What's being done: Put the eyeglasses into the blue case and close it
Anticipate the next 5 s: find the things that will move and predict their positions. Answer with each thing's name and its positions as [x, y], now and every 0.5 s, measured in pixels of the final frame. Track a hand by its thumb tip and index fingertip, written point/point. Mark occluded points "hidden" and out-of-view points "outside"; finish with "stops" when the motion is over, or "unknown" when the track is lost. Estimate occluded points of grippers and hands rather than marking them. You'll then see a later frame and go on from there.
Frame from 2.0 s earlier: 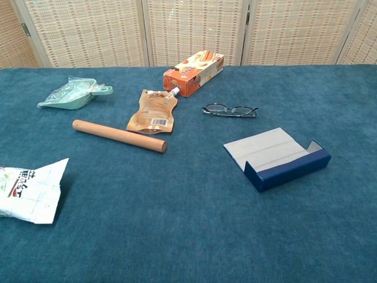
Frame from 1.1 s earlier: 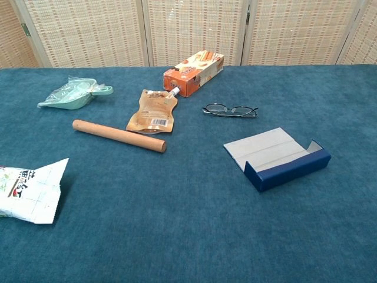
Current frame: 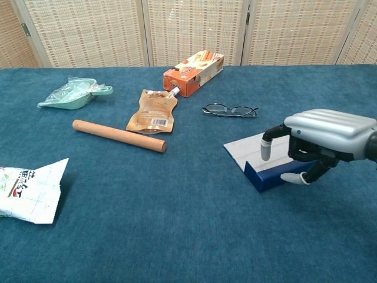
blue glasses case: [279, 160] [281, 163] [292, 168] [295, 170] [279, 167] [253, 166] [253, 166] [257, 165] [279, 158] [280, 160] [286, 170]
right robot hand: [282, 176]/[266, 159] [289, 182]/[272, 174] [350, 151]/[329, 141] [376, 171]/[365, 154] [328, 145]/[310, 143] [270, 135]/[251, 131] [281, 160]/[259, 157] [302, 165]/[278, 164] [300, 132]/[279, 132] [266, 121]/[249, 123] [264, 140]/[247, 141]

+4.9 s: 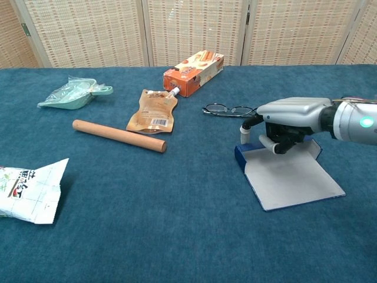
blue glasses case: [286, 169] [288, 172] [283, 170] [268, 164] stops
thin-framed eyeglasses: [230, 111] [230, 111] [230, 111] [230, 111] [230, 111] [230, 111] [230, 111] [233, 116] [238, 105] [242, 105] [262, 136]
right robot hand: [261, 138]/[244, 143] [285, 151]/[263, 130] [269, 153]/[247, 127] [265, 144]/[243, 119] [258, 116]/[244, 93] [239, 116]/[230, 100] [227, 115]/[223, 108] [229, 117]/[226, 111] [234, 106]/[231, 107] [239, 106]/[234, 109] [259, 137]/[254, 140]

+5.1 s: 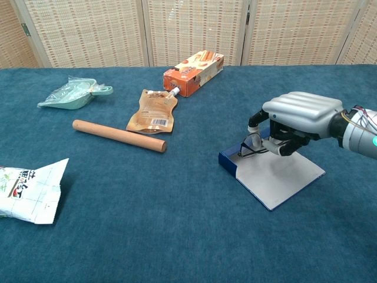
thin-framed eyeglasses: [266, 143] [269, 165] [269, 165] [269, 164] [270, 167] [275, 175] [274, 174] [266, 171] [261, 161] stops
right robot hand: [263, 143]/[257, 146] [280, 165]/[253, 133] [282, 165]/[250, 119] [284, 159]/[258, 126] [308, 166]/[286, 156] [314, 173]/[290, 156] [292, 168]/[260, 120] [275, 170]/[237, 126] [265, 161]/[233, 121] [254, 165]/[227, 122] [229, 176]/[198, 130]

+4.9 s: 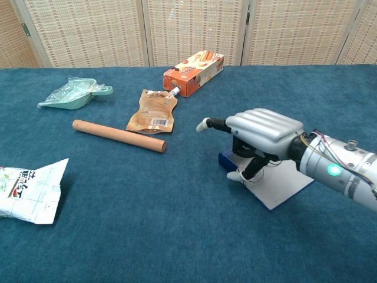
blue glasses case: [268, 164] [268, 164] [278, 159] [278, 159] [279, 157] [279, 157] [271, 158] [267, 154] stops
thin-framed eyeglasses: [262, 161] [264, 160] [274, 154] [276, 149] [275, 147] [275, 147] [263, 145] [259, 142] stops
right robot hand: [229, 176]/[198, 130] [229, 176]/[200, 133] [242, 169]/[213, 127] [256, 170]/[227, 128] [269, 160]/[242, 119] [282, 166]/[253, 126] [256, 162]/[229, 122] [249, 154]/[223, 115] [283, 161]/[255, 122] [309, 172]/[284, 133] [315, 175]/[289, 137]

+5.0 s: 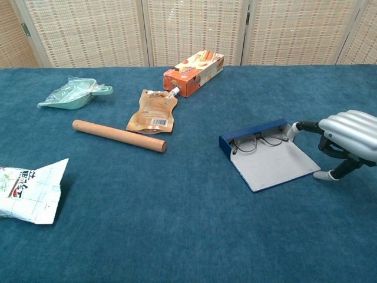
blue glasses case: [266, 153] [266, 153] [260, 149] [252, 142] [249, 141] [262, 147] [259, 146] [246, 139] [231, 134] stops
thin-framed eyeglasses: [259, 140] [259, 140] [252, 138] [246, 136] [245, 136] [258, 146] [257, 146] [244, 139] [231, 135] hidden hidden
right robot hand: [315, 175]/[289, 137] [312, 175]/[286, 139] [305, 170]/[279, 134] [285, 152]/[263, 125] [272, 154]/[269, 149] [288, 153]/[286, 147] [279, 146]/[278, 140] [264, 137]/[262, 131] [244, 124]/[243, 118] [229, 123]/[207, 95] [237, 112]/[210, 74]

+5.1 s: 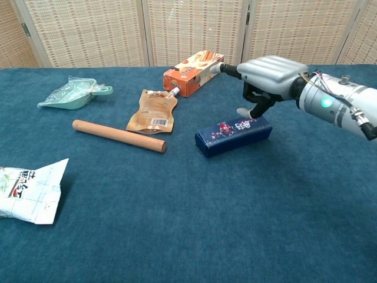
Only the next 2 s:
right robot hand: [238, 111]/[211, 71] [254, 143]/[221, 105] [253, 139]/[230, 115] [286, 121]/[262, 86] outside

